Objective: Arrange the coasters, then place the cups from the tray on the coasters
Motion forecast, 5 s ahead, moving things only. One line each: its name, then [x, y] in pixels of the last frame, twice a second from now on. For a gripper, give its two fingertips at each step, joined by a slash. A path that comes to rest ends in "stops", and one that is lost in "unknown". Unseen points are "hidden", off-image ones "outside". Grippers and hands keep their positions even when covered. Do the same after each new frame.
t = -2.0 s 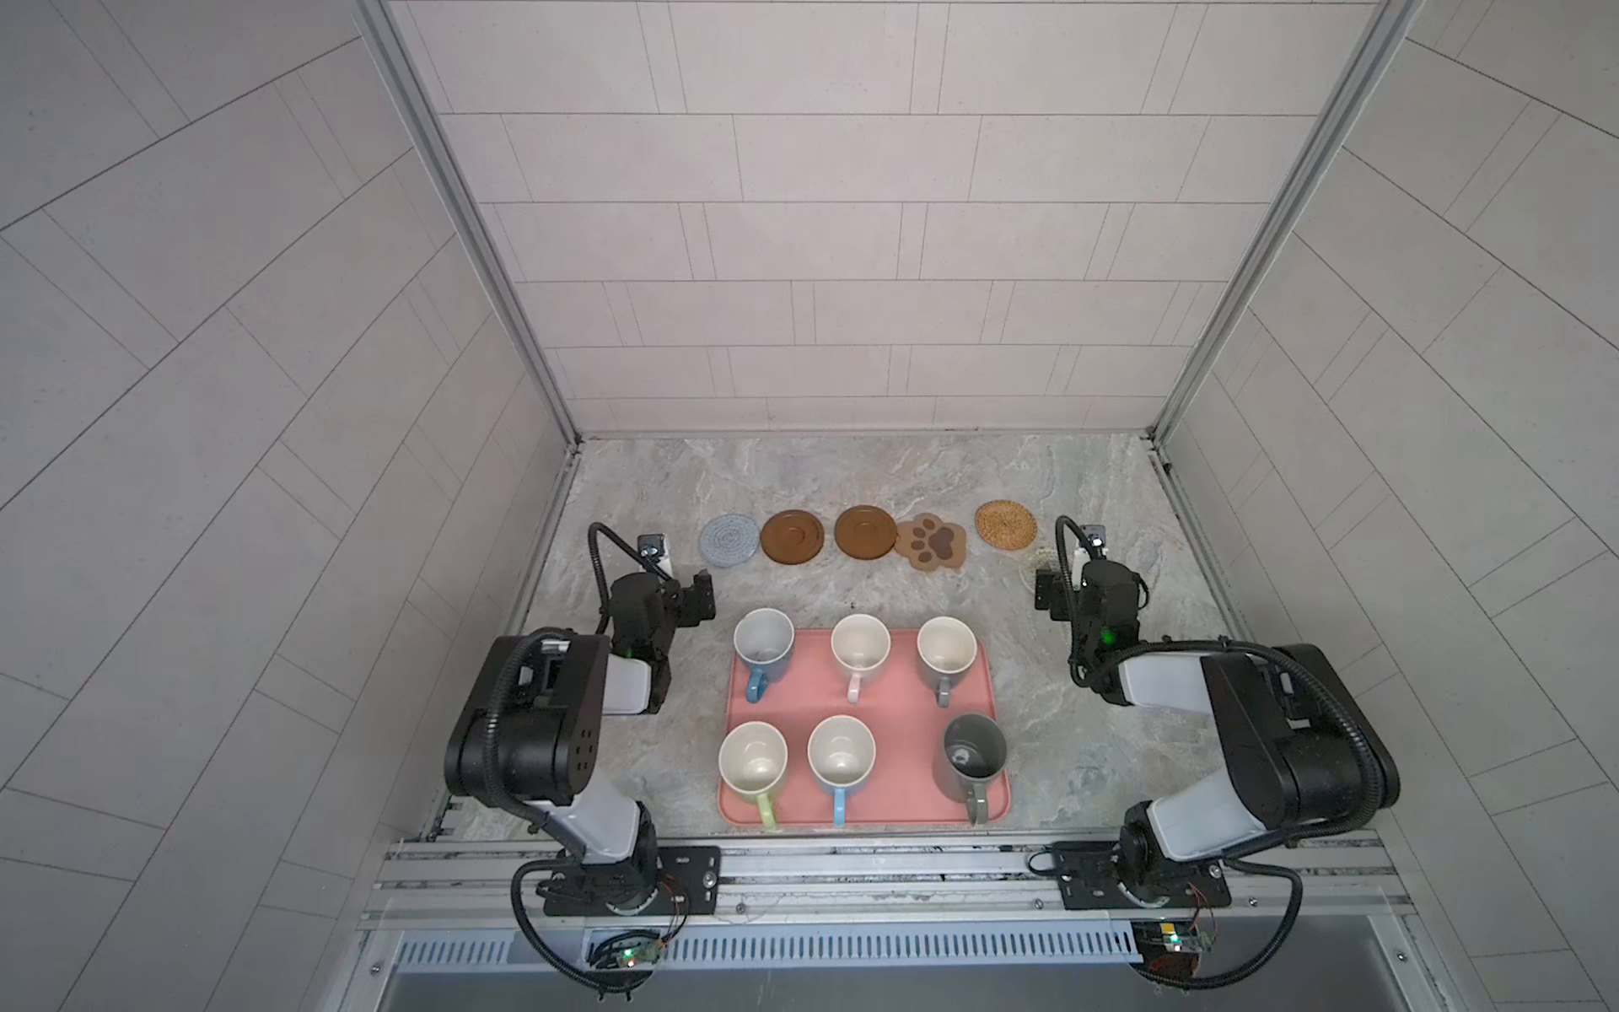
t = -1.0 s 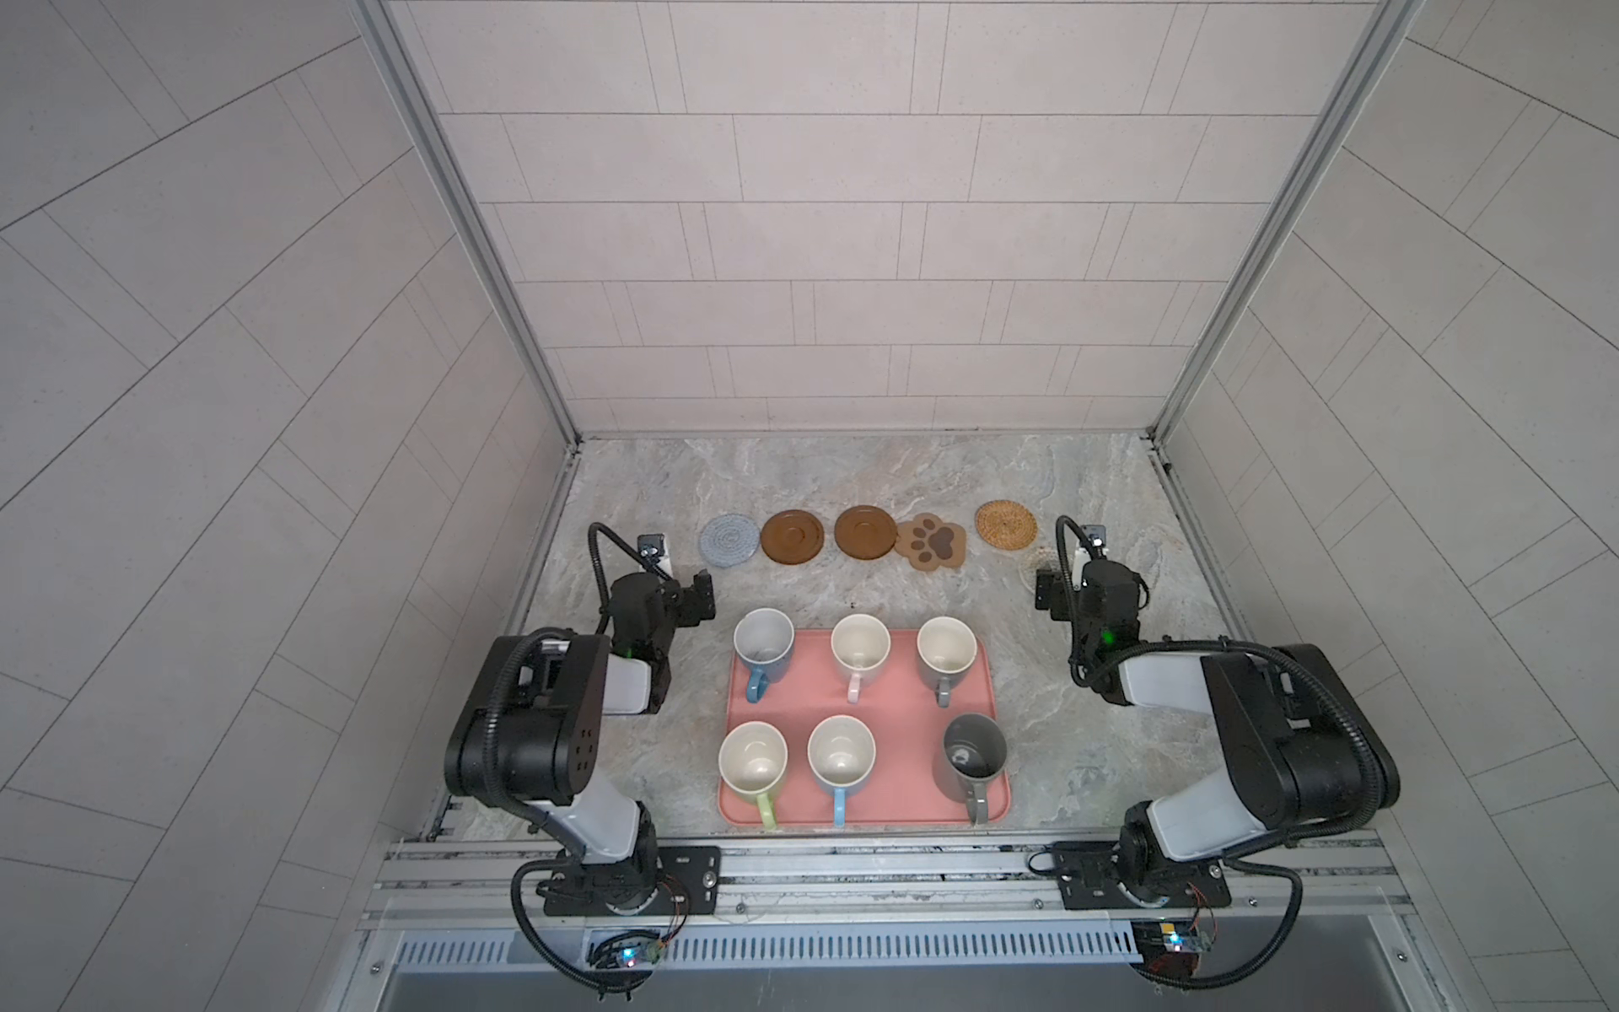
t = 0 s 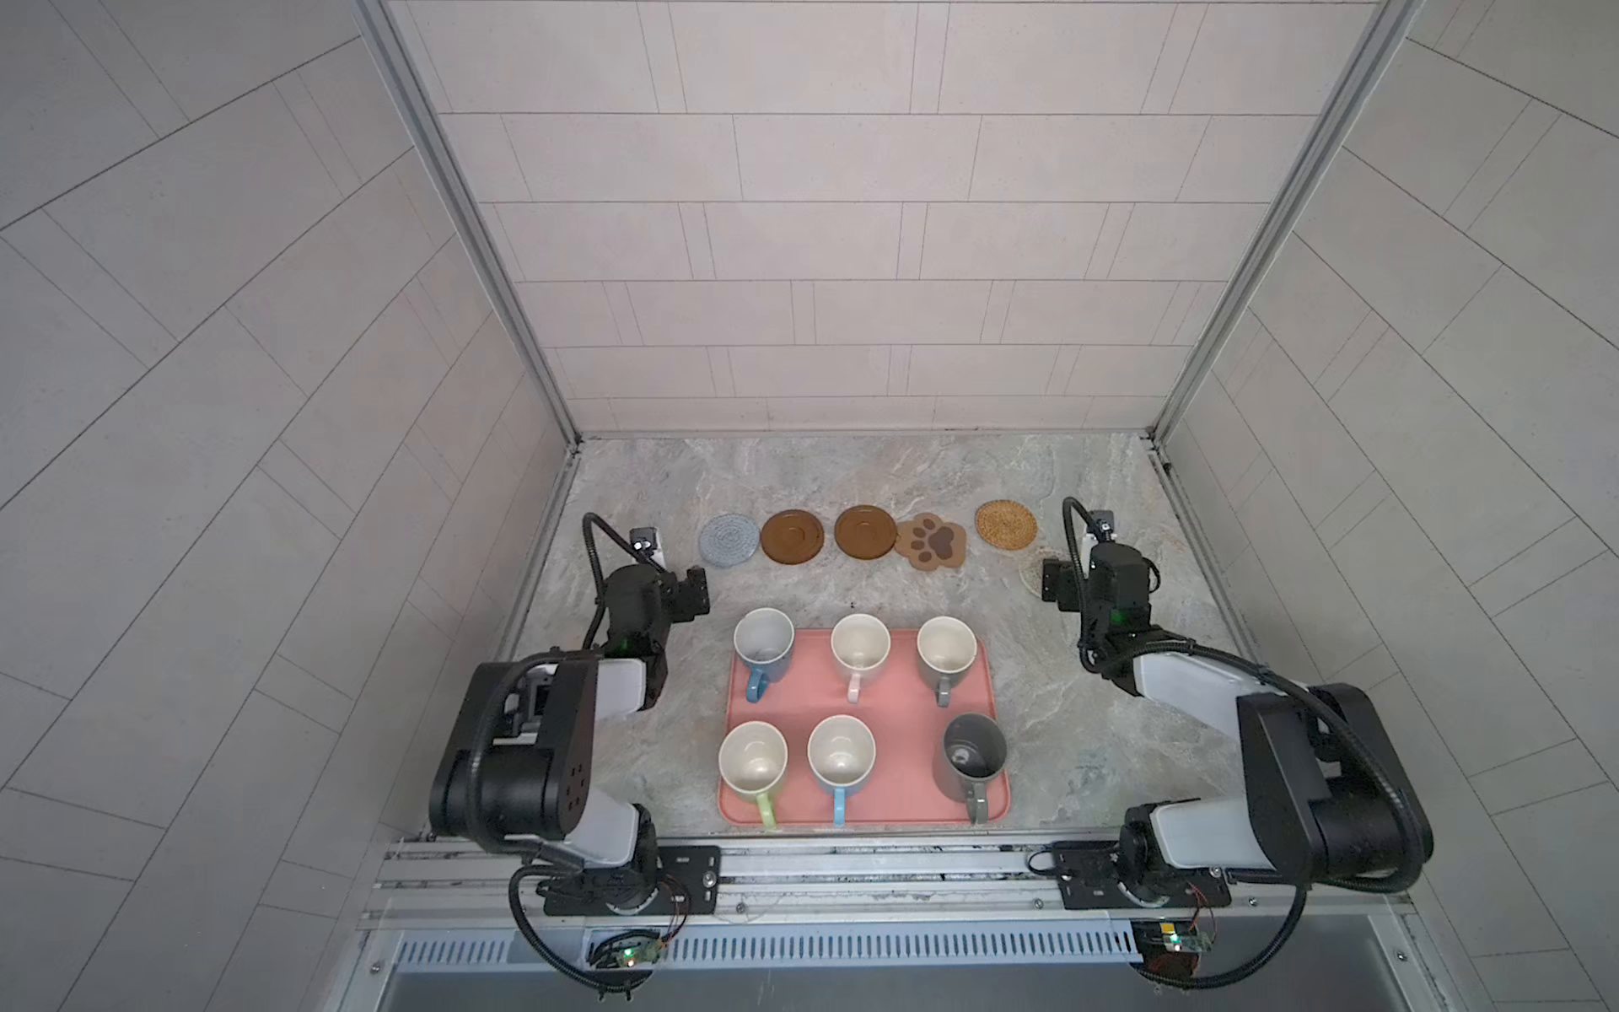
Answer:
brown round wooden coaster: [792, 536] [792, 536] [792, 536] [792, 536] [792, 536] [792, 536] [792, 536] [792, 536] [792, 535] [791, 520] [784, 500]
left gripper: [645, 569]/[698, 569] [666, 527]/[723, 523] [712, 511]/[768, 509] [753, 503]/[805, 503] [777, 495]/[826, 497] [786, 489]/[834, 492] [793, 476]/[841, 477] [794, 491]/[842, 493] [789, 487]/[837, 487] [788, 472]/[836, 472] [774, 457]/[822, 457]
right gripper: [1047, 559]/[1100, 559] [1052, 557]/[1111, 557] [1067, 562]/[1127, 570] [1061, 565]/[1121, 578] [1020, 562]/[1076, 575] [1008, 547]/[1063, 560] [1003, 546]/[1056, 559] [993, 533]/[1044, 546] [980, 525]/[1031, 537] [963, 508]/[1011, 515] [950, 494]/[995, 504]

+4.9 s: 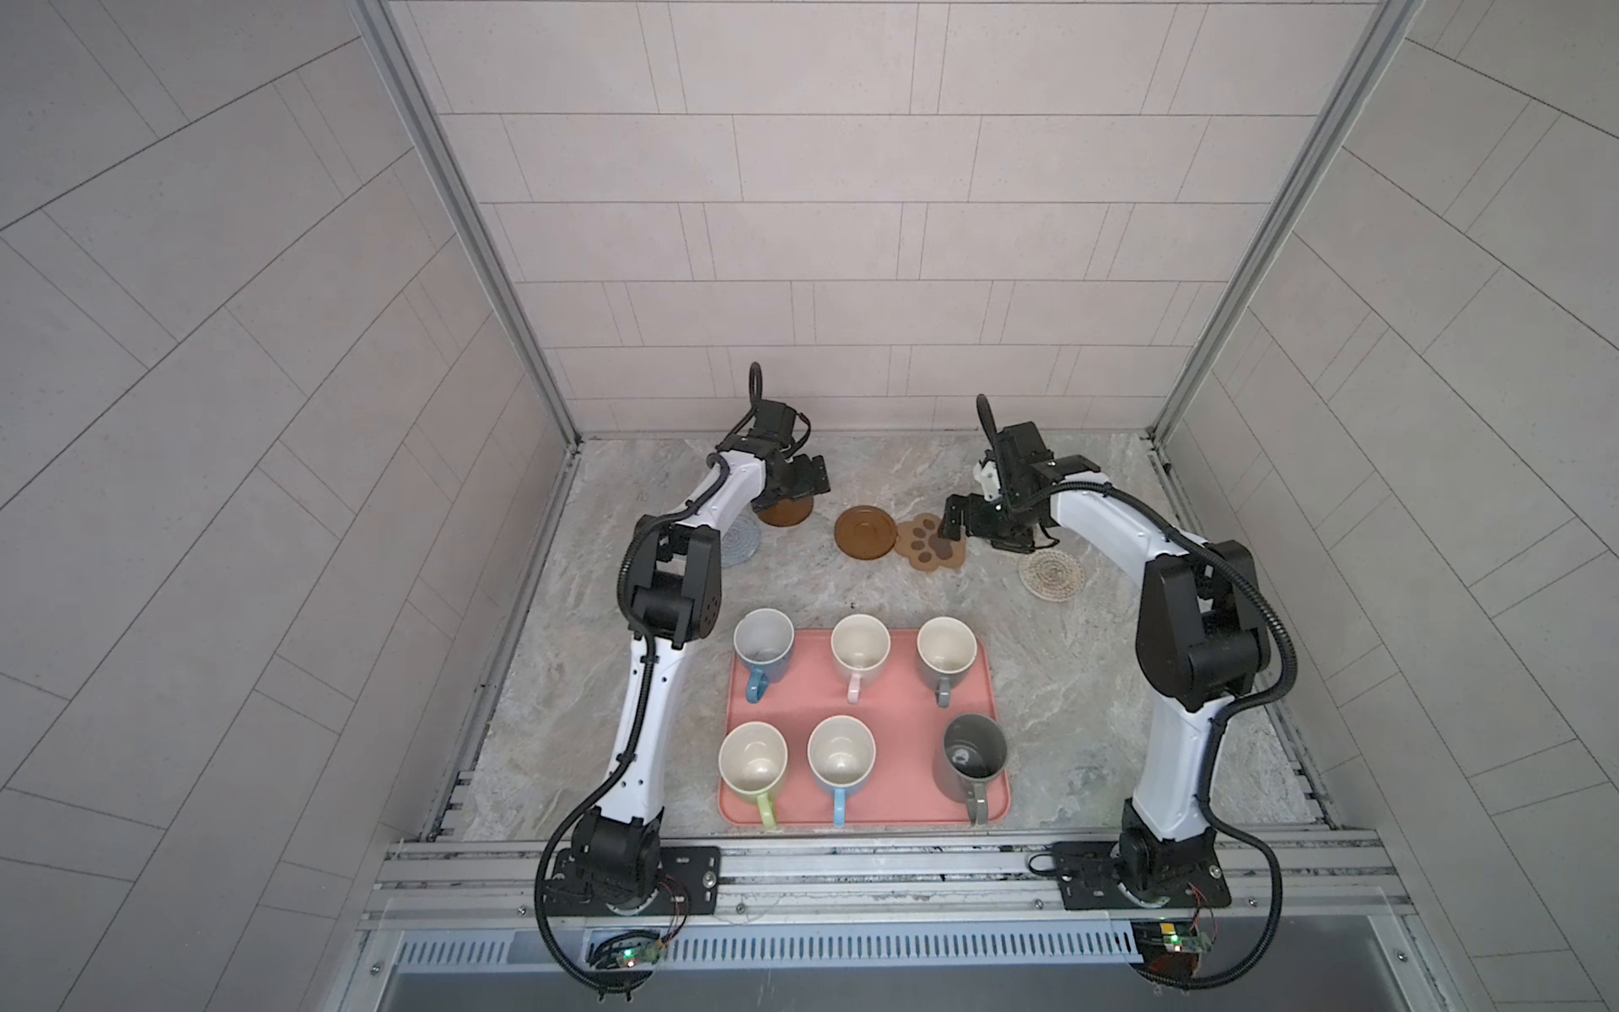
brown round wooden coaster: [865, 531] [865, 531] [865, 531] [865, 531] [865, 531] [862, 524] [858, 514] [855, 505] stops
left gripper: [774, 458]/[822, 458] [772, 455]/[820, 453] [769, 438]/[817, 433] [752, 451]/[798, 444] [735, 465]/[778, 456] stops
right gripper: [951, 496]/[997, 506] [944, 486]/[989, 496] [923, 463]/[969, 473] [882, 491]/[925, 500] [841, 518]/[882, 526] [828, 511]/[868, 521] [823, 496]/[862, 509] stops

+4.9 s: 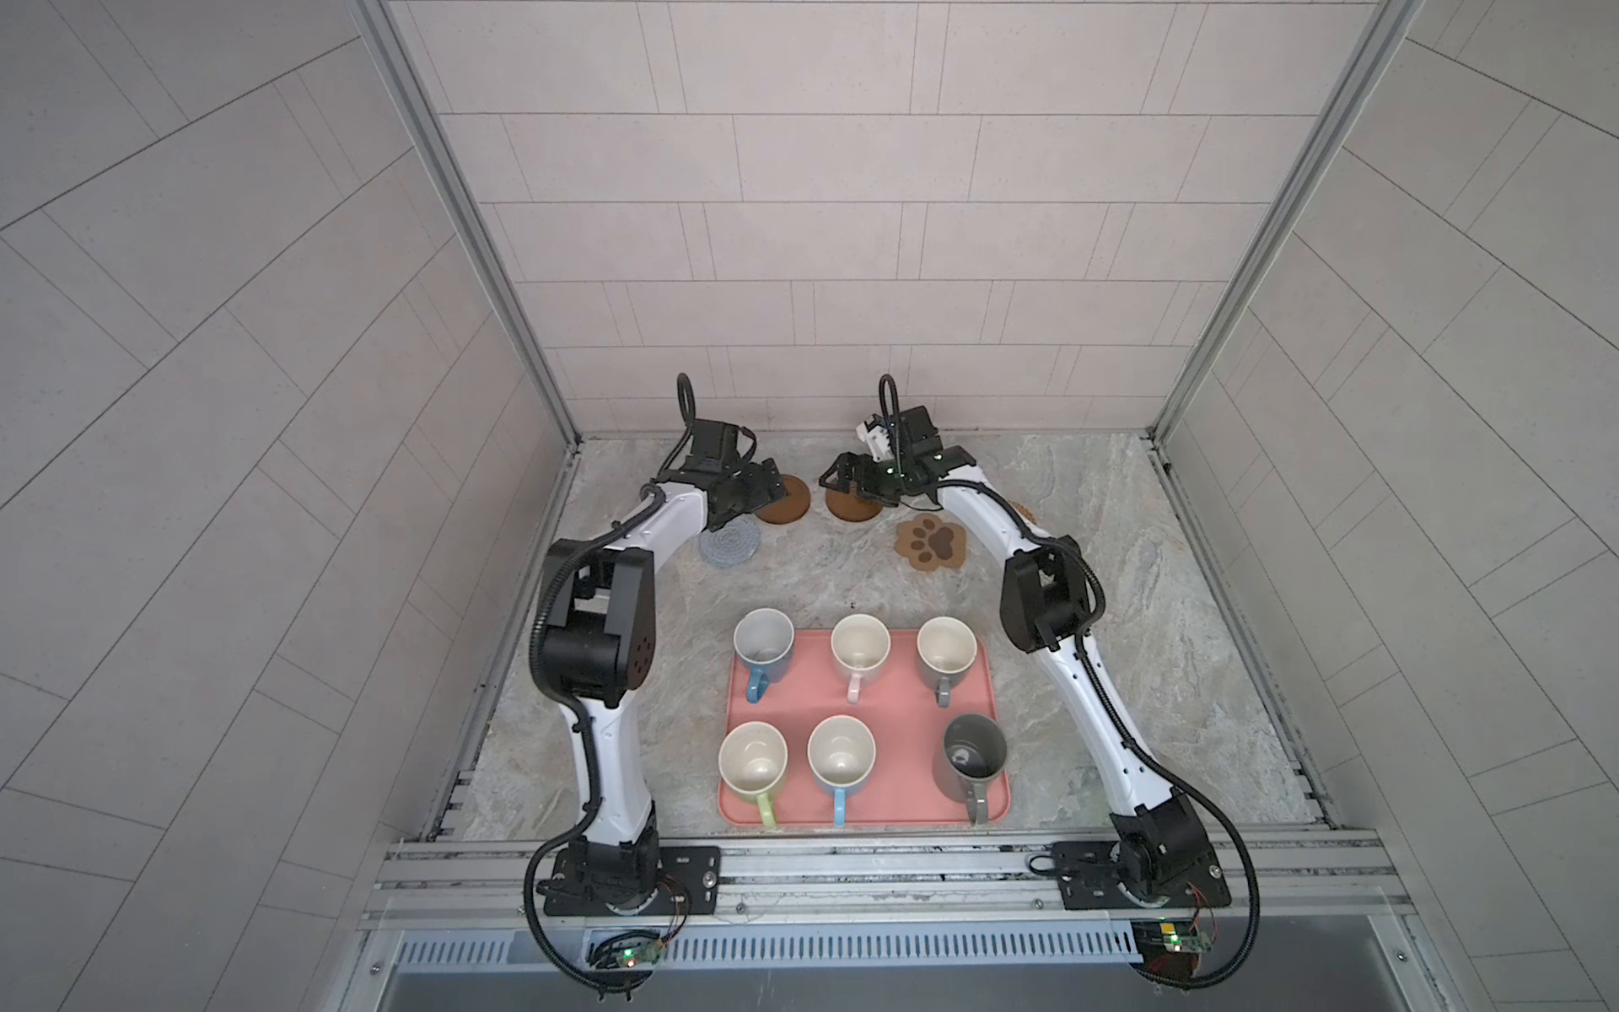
right gripper: [820, 481]/[860, 496] [844, 507]/[888, 516] [868, 533]/[917, 537] [882, 556]/[932, 555] [879, 573]/[929, 571] [878, 581]/[928, 578] [879, 580]/[931, 576] [884, 571]/[937, 569] [890, 557]/[944, 561] [890, 546]/[942, 554] [865, 543]/[912, 551]

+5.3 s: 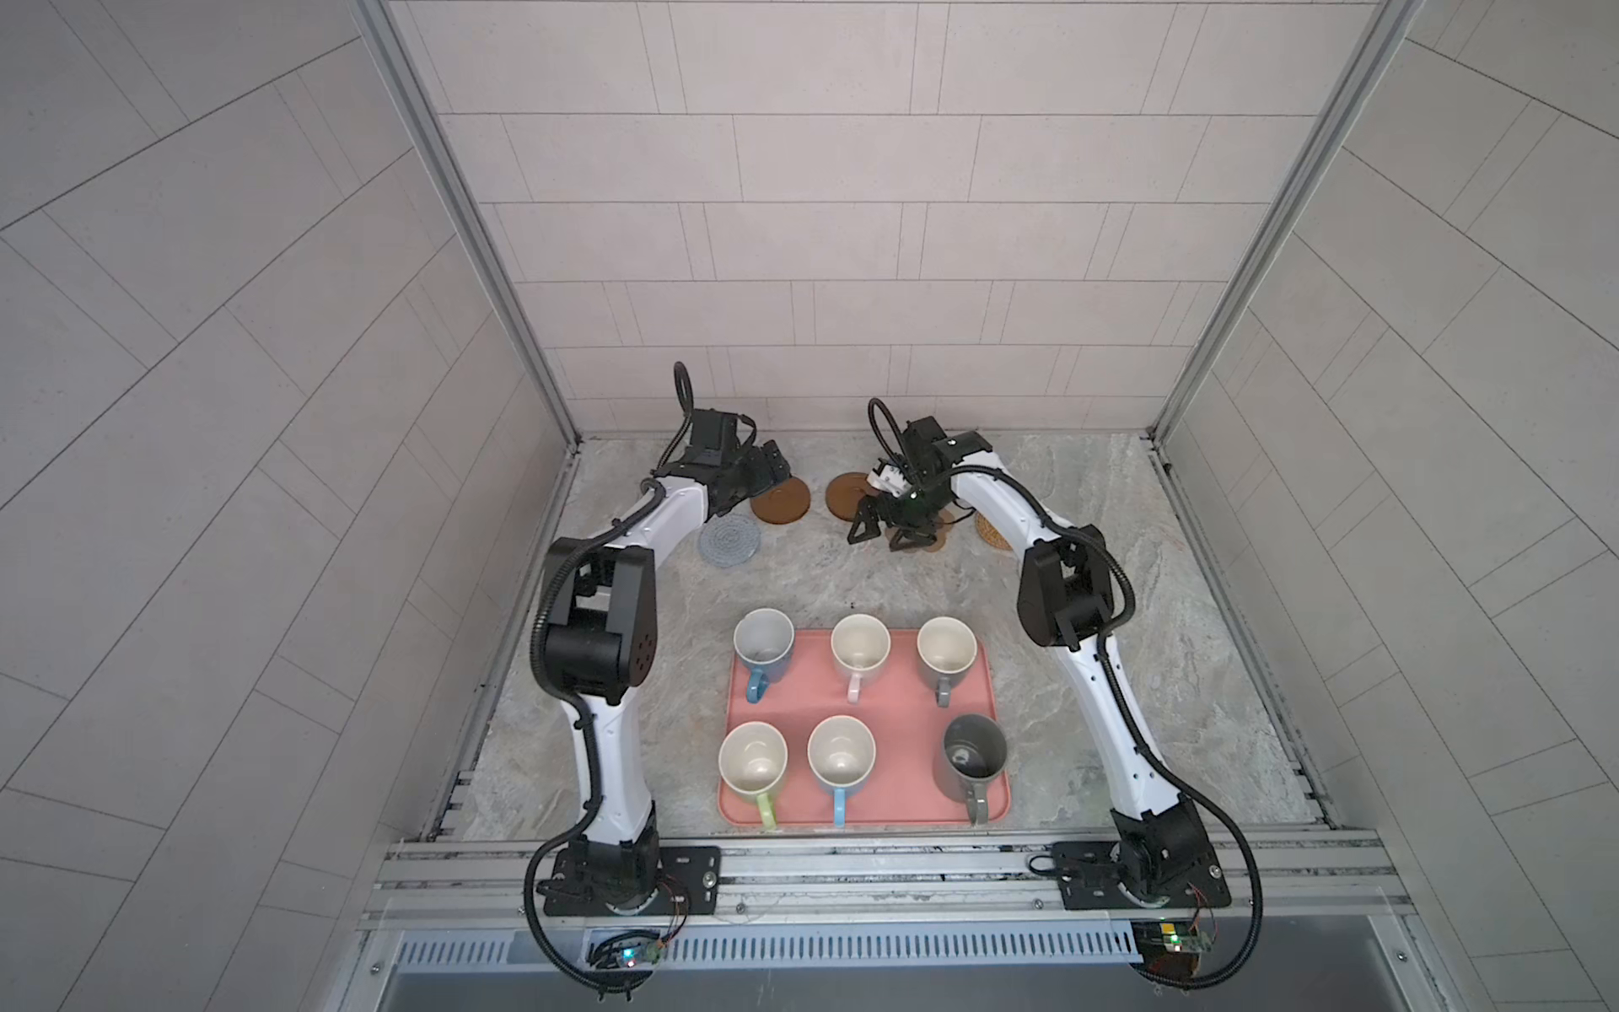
right gripper: [850, 541]/[893, 549] [854, 534]/[900, 539] [861, 522]/[906, 527] [864, 511]/[910, 519] [874, 500]/[920, 510] [892, 508]/[939, 520] [911, 516]/[959, 530] [914, 516]/[962, 533] [907, 513]/[955, 530] [903, 509]/[951, 527] [895, 502]/[942, 520]

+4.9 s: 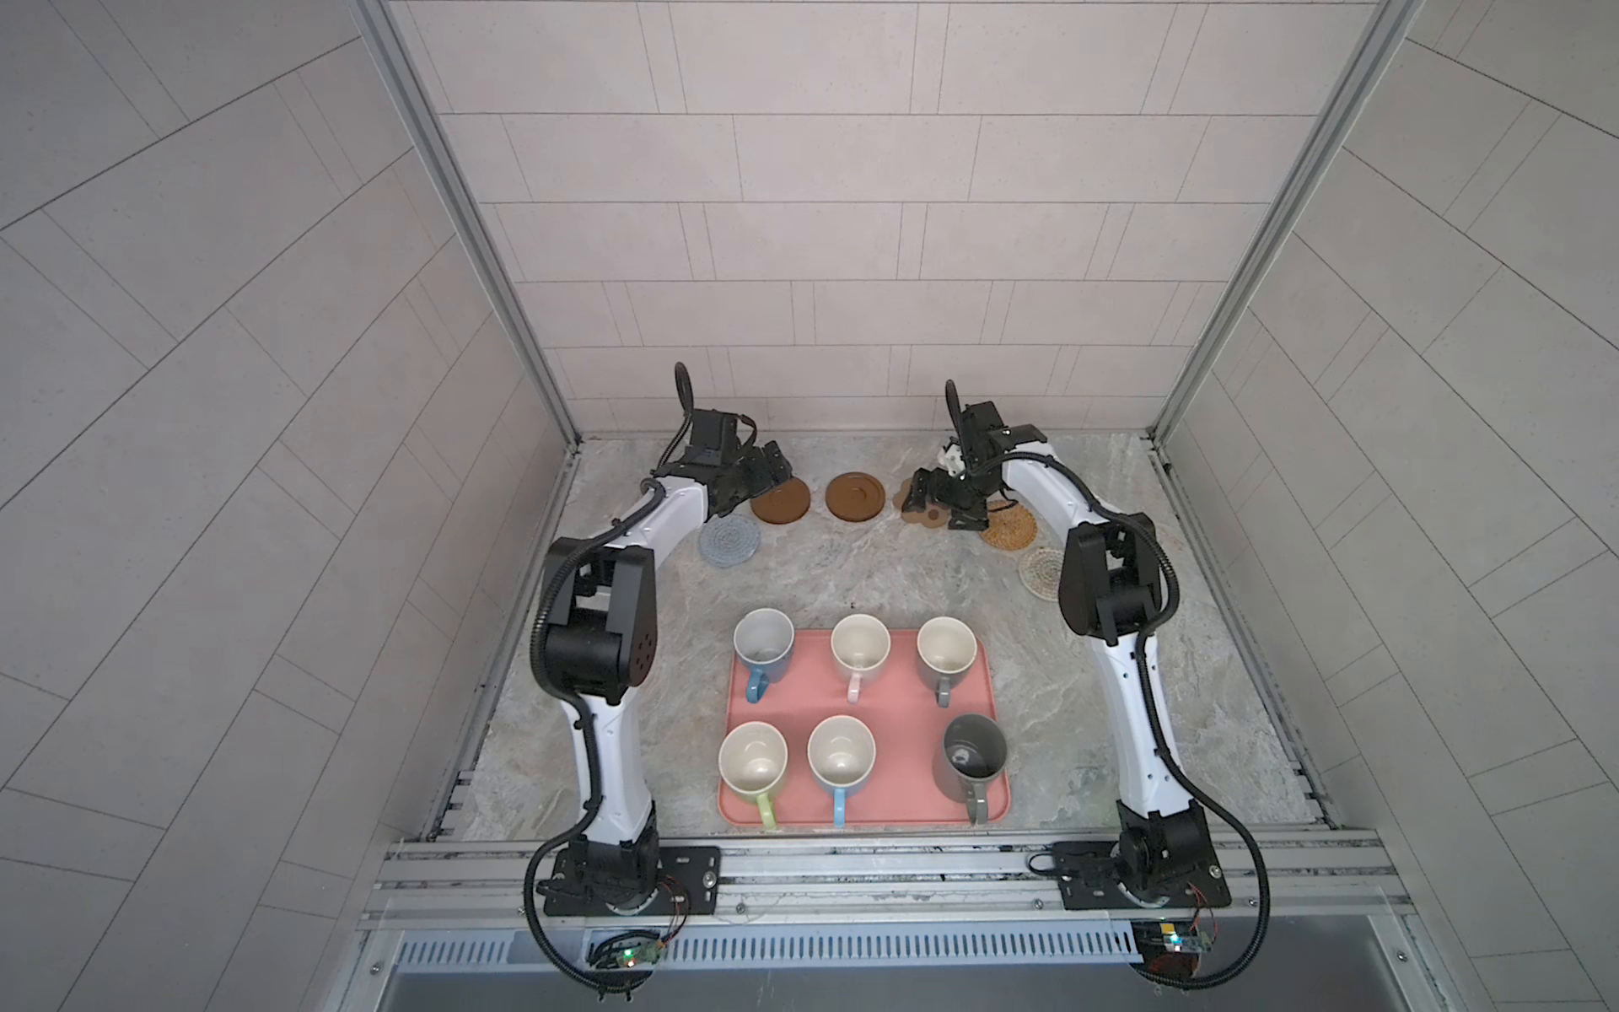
left gripper: [729, 455]/[774, 440] [729, 456]/[774, 441] [729, 458]/[774, 443] [729, 458]/[774, 443] [729, 458]/[774, 443] [729, 458]/[774, 443] [729, 458]/[774, 443] [729, 460]/[774, 445] [732, 473]/[774, 457] [736, 493]/[777, 476] [750, 503]/[793, 488]
right gripper: [903, 511]/[951, 529] [869, 477]/[911, 495] [858, 496]/[897, 515] [856, 490]/[895, 510] [858, 488]/[898, 508] [857, 486]/[897, 504] [858, 468]/[897, 490] [877, 440]/[918, 459] [905, 461]/[948, 479] [911, 475]/[956, 493] [911, 474]/[956, 492]

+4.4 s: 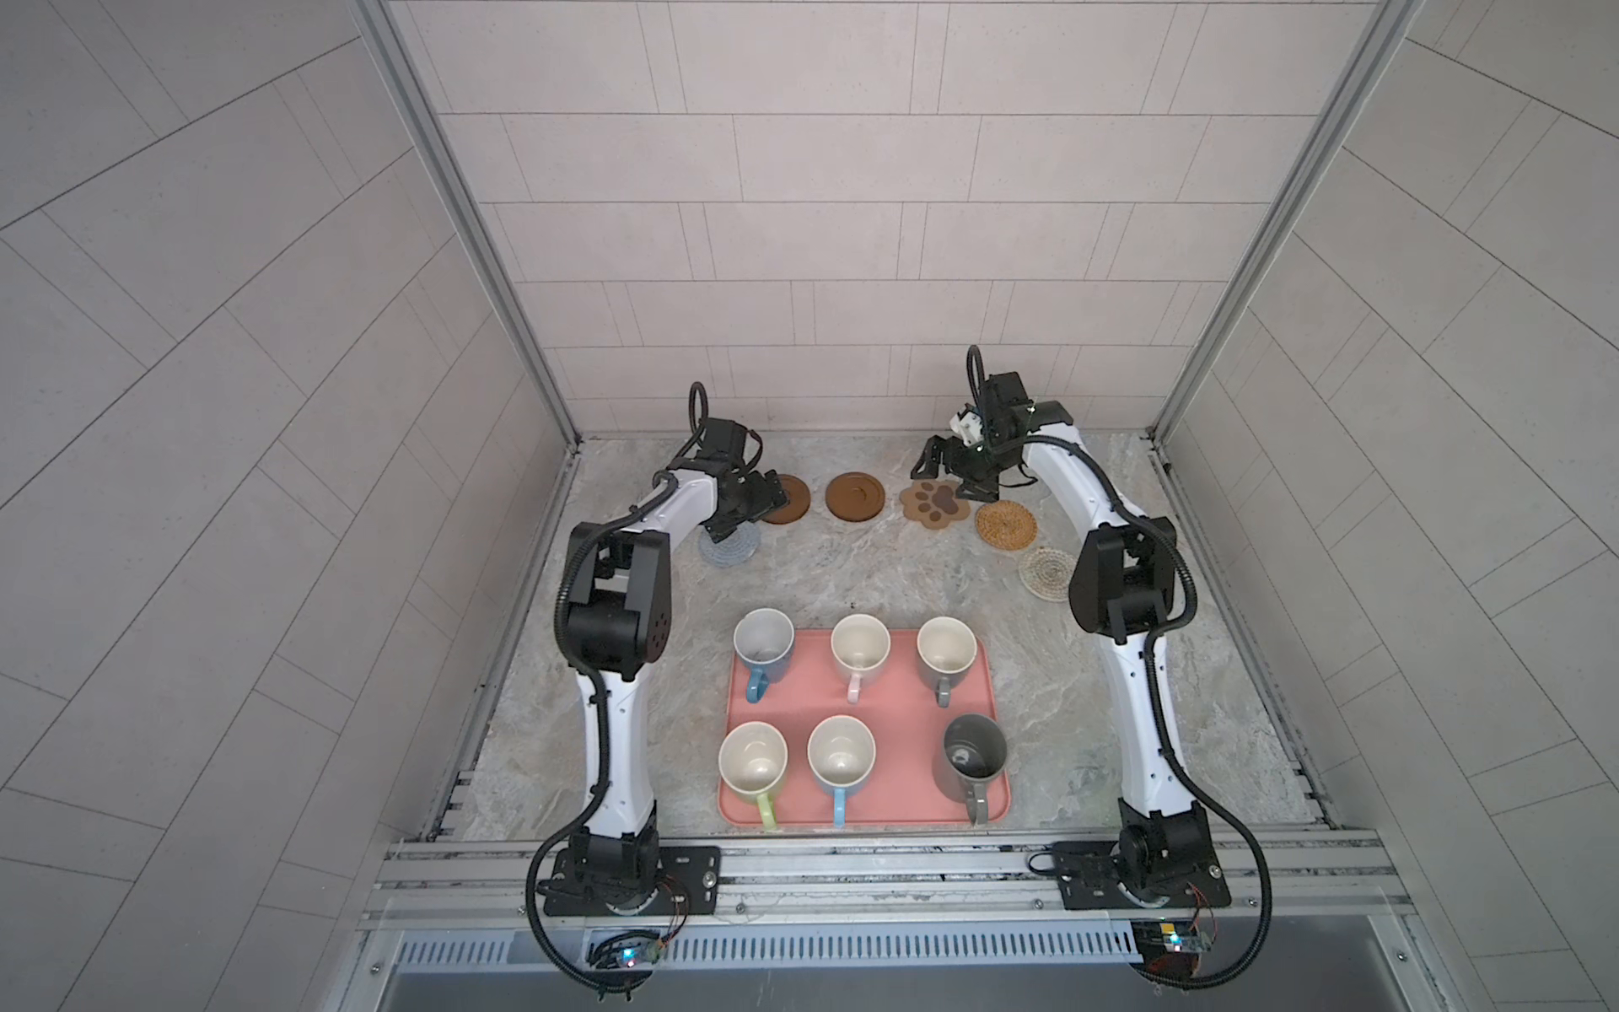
light blue round coaster: [729, 539] [743, 547] [758, 556] [777, 567] stops
left gripper: [734, 491]/[774, 473] [747, 501]/[790, 486] [761, 512]/[806, 498] [779, 524]/[825, 511] [779, 522]/[825, 511] [779, 518]/[825, 508] [779, 505]/[826, 497] [777, 483]/[825, 478] [764, 470]/[810, 461] stops
right gripper: [911, 476]/[956, 493] [911, 475]/[956, 492] [911, 474]/[956, 491] [911, 473]/[956, 491] [911, 473]/[956, 491] [912, 469]/[958, 488] [928, 464]/[974, 486] [957, 478]/[1005, 501] [964, 493]/[1012, 516] [962, 502]/[1010, 525] [963, 524]/[1013, 545]

